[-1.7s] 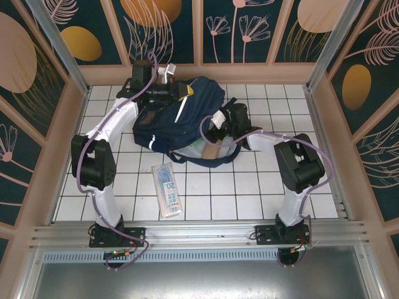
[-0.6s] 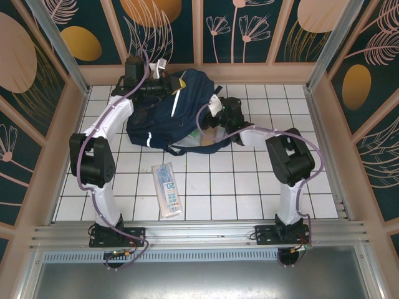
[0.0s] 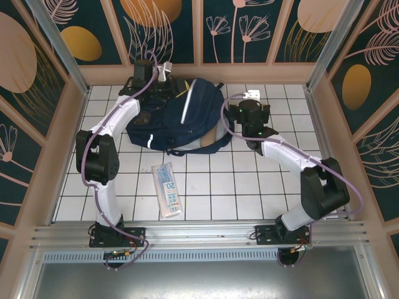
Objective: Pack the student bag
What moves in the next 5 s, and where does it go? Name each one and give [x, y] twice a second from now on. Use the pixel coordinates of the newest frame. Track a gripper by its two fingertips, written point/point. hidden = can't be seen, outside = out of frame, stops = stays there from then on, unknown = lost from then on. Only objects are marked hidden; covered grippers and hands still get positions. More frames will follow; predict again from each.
clear plastic pack of pencils: [167, 190] [167, 190] [167, 190] [168, 187] [169, 179] [170, 171] [168, 160] [162, 146] [156, 131] [199, 129] [242, 127]
left gripper: [178, 98]/[188, 87] [169, 133]/[179, 121] [159, 168]/[169, 154] [155, 185]/[163, 171] [157, 173]/[163, 164] [160, 162]/[162, 157] [159, 150]/[159, 148] [152, 138]/[150, 136] [144, 125]/[142, 123] [173, 119]/[171, 115] [202, 112]/[201, 106]
right gripper: [229, 111]/[269, 111] [205, 134]/[232, 137] [181, 157]/[195, 163] [168, 168]/[173, 175] [172, 160]/[176, 167] [176, 152]/[178, 159] [176, 144]/[177, 150] [171, 137]/[172, 141] [166, 130]/[166, 133] [206, 130]/[205, 133] [245, 130]/[244, 133]

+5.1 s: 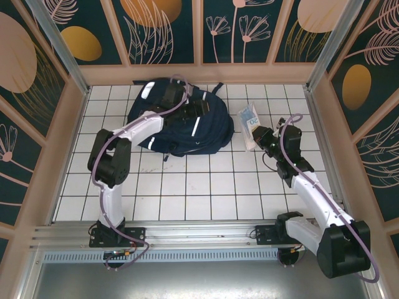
navy blue backpack: [180, 117] [180, 117] [180, 117] [179, 116] [179, 116] [178, 115] [177, 115] [179, 118] [181, 120] [182, 124] [182, 130]
clear plastic pack of pencils: [251, 126] [248, 130] [243, 131] [236, 131] [220, 127] [207, 122] hidden hidden hidden hidden hidden
left gripper: [208, 111]/[207, 104] [210, 114]/[209, 110] [206, 109]/[205, 105] [198, 97]/[198, 94] [195, 92]/[194, 89] [193, 91]/[193, 88] [193, 91]/[193, 88] [200, 103]/[199, 100] [206, 115]/[206, 111] [201, 124]/[201, 121] [180, 131]/[179, 128]
right gripper: [253, 130]/[252, 133] [252, 133]/[251, 136] [248, 134]/[247, 137] [243, 133]/[242, 136] [227, 127]/[226, 130] [209, 118]/[208, 122] [205, 110]/[204, 114] [218, 105]/[216, 110] [231, 100]/[228, 105] [236, 102]/[233, 108] [228, 114]/[226, 120]

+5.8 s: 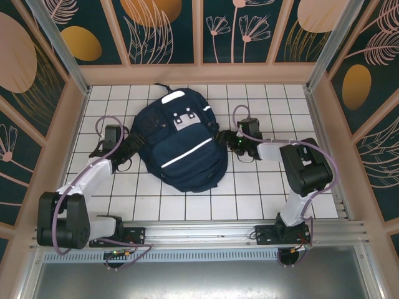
navy blue backpack: [181, 140] [178, 143] [189, 138] [192, 139] [192, 139] [192, 139] [193, 139] [191, 137] [188, 133] [186, 134] [186, 136]
left gripper: [145, 143]/[143, 138] [152, 133]/[150, 129] [168, 120]/[165, 115] [174, 120]/[172, 115] [199, 146]/[200, 138] [209, 145]/[212, 136] [213, 154]/[219, 146] [211, 147]/[213, 144] [201, 130]/[202, 127] [194, 129]/[194, 126] [192, 135]/[192, 132]
right gripper: [216, 135]/[216, 139] [207, 148]/[206, 153] [219, 147]/[218, 154] [239, 141]/[237, 150] [239, 145]/[237, 153] [238, 148]/[235, 156] [236, 150]/[234, 158] [234, 153]/[232, 160] [224, 158]/[223, 167] [216, 167]/[216, 176] [209, 165]/[211, 172]

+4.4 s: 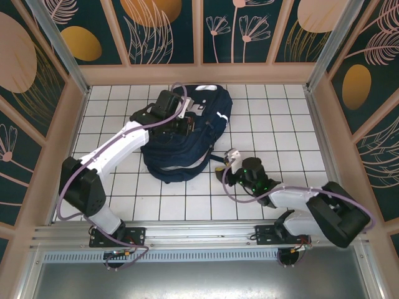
navy blue backpack: [186, 133] [186, 136] [186, 138] [185, 140] [186, 141] [186, 142] [185, 143] stops
left gripper: [194, 128]/[194, 125] [193, 134]/[193, 131] [191, 138]/[191, 135] [192, 140]/[192, 137] [194, 141]/[194, 138] [196, 143]/[196, 140] [195, 144]/[195, 141] [193, 146]/[193, 143] [192, 148]/[192, 145] [195, 148]/[195, 145] [201, 146]/[201, 143]
right gripper: [217, 167]/[217, 176] [210, 165]/[212, 173] [207, 165]/[209, 171] [206, 168]/[208, 173] [204, 172]/[205, 177] [202, 176]/[203, 181] [203, 174]/[204, 178] [204, 171]/[204, 175] [204, 168]/[204, 173] [204, 170]/[205, 174] [204, 176]/[204, 180]

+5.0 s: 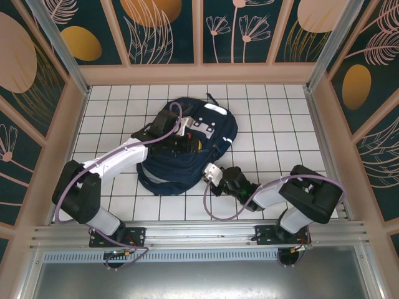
navy blue backpack: [186, 146] [188, 144] [193, 141] [193, 139] [194, 137] [194, 136] [197, 136] [198, 137] [200, 137] stops
left gripper: [201, 146]/[201, 143] [208, 145]/[208, 142] [218, 142]/[218, 139] [199, 147]/[199, 143] [181, 152]/[180, 147] [162, 158]/[161, 151] [169, 161]/[168, 156] [170, 162]/[169, 158] [172, 163]/[170, 158] [176, 168]/[171, 159] [173, 170]/[171, 163]
right gripper: [204, 176]/[204, 180] [197, 183]/[196, 187] [195, 183]/[195, 187] [194, 179]/[194, 183] [193, 175]/[193, 180] [191, 171]/[192, 176] [211, 169]/[212, 174] [208, 177]/[208, 181] [205, 176]/[206, 180] [215, 171]/[216, 175] [212, 174]/[212, 178]

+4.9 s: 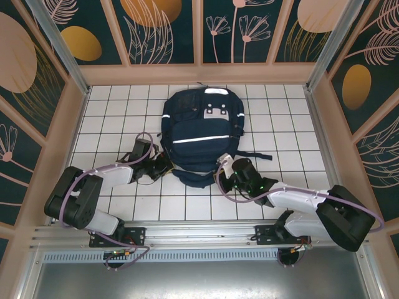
navy blue backpack: [201, 135] [202, 135] [211, 133] [220, 128] [224, 126] [225, 125] [220, 126] [205, 128] [197, 129] [197, 129] [209, 125]
left gripper: [173, 170]/[171, 163] [172, 168]/[170, 163] [179, 166]/[183, 158] [192, 146]/[192, 137] [195, 120]/[193, 112] [195, 110]/[194, 104] [187, 115]/[185, 112] [170, 129]/[168, 126] [164, 131]/[162, 127] [167, 123]/[164, 118] [185, 118]/[183, 110]
right gripper: [214, 174]/[214, 178] [203, 175]/[204, 179] [198, 172]/[198, 175] [227, 165]/[227, 169] [236, 163]/[236, 168] [238, 163]/[238, 168] [239, 162]/[239, 167] [233, 159]/[233, 163] [227, 157]/[227, 161] [226, 157]/[226, 161] [232, 154]/[232, 159]

